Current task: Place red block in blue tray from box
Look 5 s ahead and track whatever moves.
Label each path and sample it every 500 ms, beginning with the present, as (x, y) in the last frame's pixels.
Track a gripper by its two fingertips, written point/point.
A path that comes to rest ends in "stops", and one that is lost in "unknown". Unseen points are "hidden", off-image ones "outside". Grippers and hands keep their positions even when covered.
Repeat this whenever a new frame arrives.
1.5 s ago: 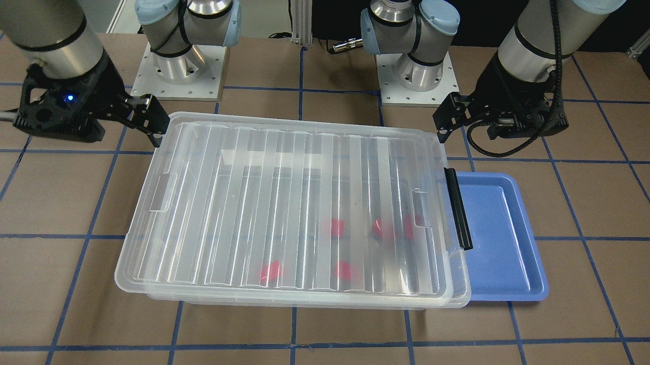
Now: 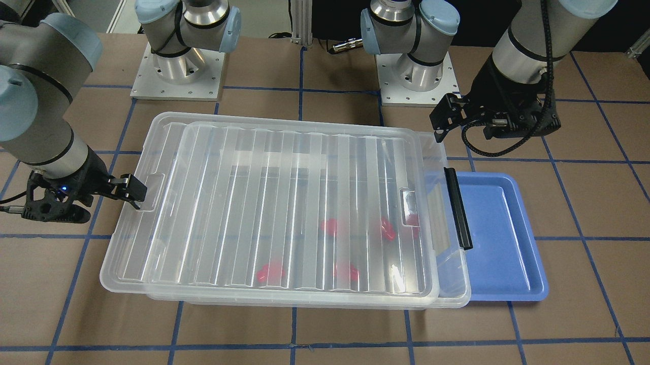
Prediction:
clear ribbed plastic lid: (278, 208) (271, 207) (238, 206) (213, 205) (196, 203) (183, 202) (179, 202) stops
robot's left gripper: (484, 136)/(440, 139) (484, 136)/(440, 139) (486, 139)/(441, 142) (495, 153)/(450, 158) (485, 160)/(444, 169) (451, 173)/(411, 184) (421, 188)/(390, 199) (406, 191)/(382, 200) (397, 203)/(374, 211) (392, 207)/(371, 217) (389, 209)/(368, 218)
robot's right gripper: (138, 204)/(93, 202) (120, 203)/(74, 203) (97, 202)/(50, 202) (78, 201)/(30, 201) (55, 197)/(8, 196) (42, 195)/outside (38, 194)/outside (35, 193)/outside (31, 191)/outside (6, 160)/outside (12, 130)/outside

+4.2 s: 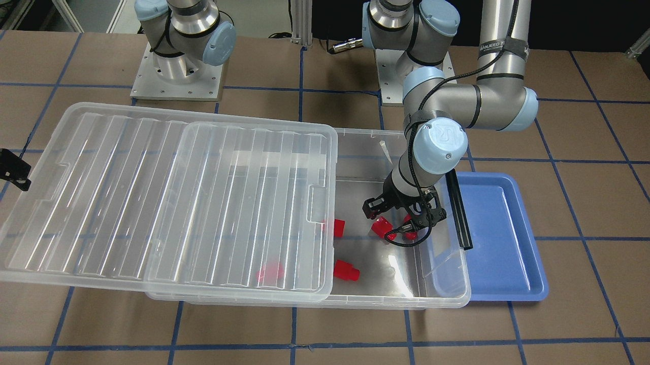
robot's left gripper: (394, 206)/(373, 215) (390, 208)/(369, 217) (388, 209)/(367, 218) (386, 212)/(369, 219) (379, 217)/(379, 217) (382, 215)/(375, 219) (392, 210)/(368, 228) (391, 210)/(370, 231) (390, 214)/(371, 235) (387, 219)/(373, 234) (384, 225)/(378, 232)
robot's right gripper: (25, 186)/outside outside (45, 129)/outside (148, 129)/(93, 121) (164, 132)/(108, 123) stops

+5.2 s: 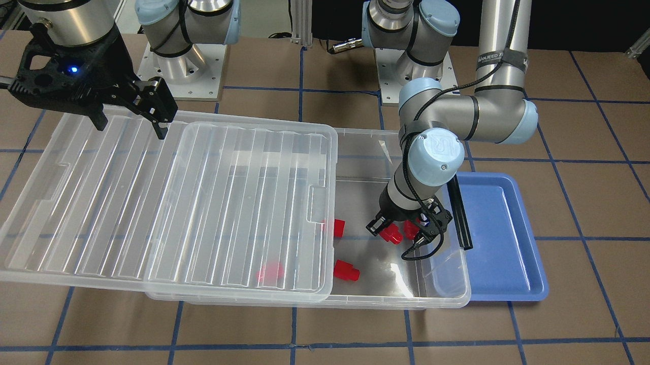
red block: (390, 233) (389, 213) (443, 198) (500, 199) (525, 212) (517, 222) (503, 233) (494, 239) stops
robot's left gripper: (383, 223)/(377, 229) (380, 202)/(372, 208) (434, 183)/(423, 187) (522, 183)/(511, 185) (531, 197)/(521, 199) (511, 215)/(502, 216) (495, 226)/(487, 226) (492, 231)/(483, 232) (497, 232)/(478, 232) (536, 230)/(502, 231) (557, 197)/(515, 202)
robot's right gripper: (161, 134)/(106, 126) (161, 134)/(106, 126) (161, 134)/(105, 126) (162, 135)/(106, 127) (162, 135)/(107, 127) (162, 136)/(107, 128) (163, 138)/(108, 130) (163, 139)/(107, 131) (161, 141)/(106, 133) (102, 152)/(45, 144) (39, 160)/outside

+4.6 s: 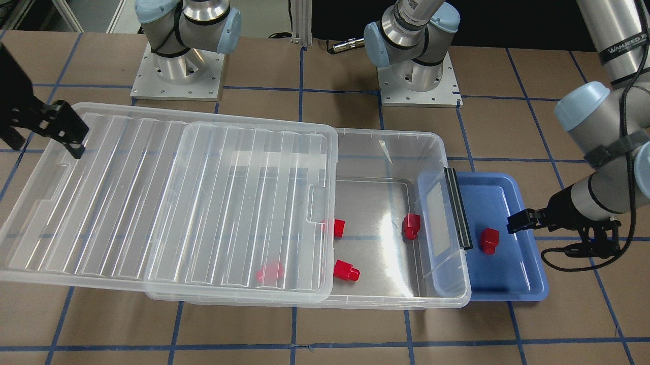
clear ribbed plastic lid: (178, 202) (178, 202) (178, 202) (179, 202) (181, 203) (187, 204) (206, 206) (228, 208) (250, 210) (265, 210) (280, 211)
robot's left gripper: (544, 227)/(508, 229) (557, 187)/(514, 191) (513, 157)/(464, 156) (487, 151)/(440, 147) (484, 146)/(438, 143) stops
robot's right gripper: (81, 153)/(25, 145) (35, 162)/outside (25, 166)/outside (24, 165)/outside (32, 168)/outside (43, 170)/outside (61, 175)/(16, 178) (79, 179)/(34, 183) (108, 183)/(63, 187) (135, 185)/(90, 188) (144, 186)/(100, 188)

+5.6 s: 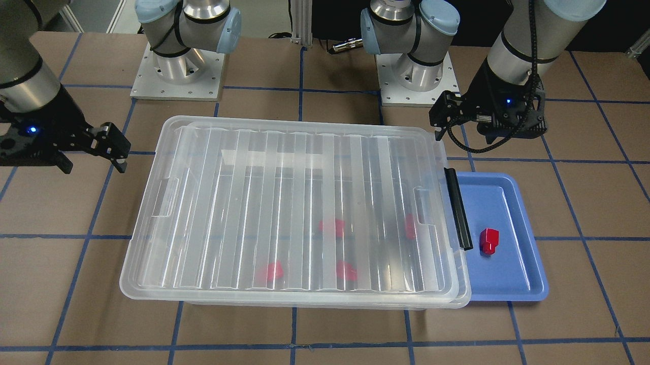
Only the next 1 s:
robot's right gripper: (123, 169)/(73, 169) (159, 128)/(106, 126) (192, 122)/(140, 118)

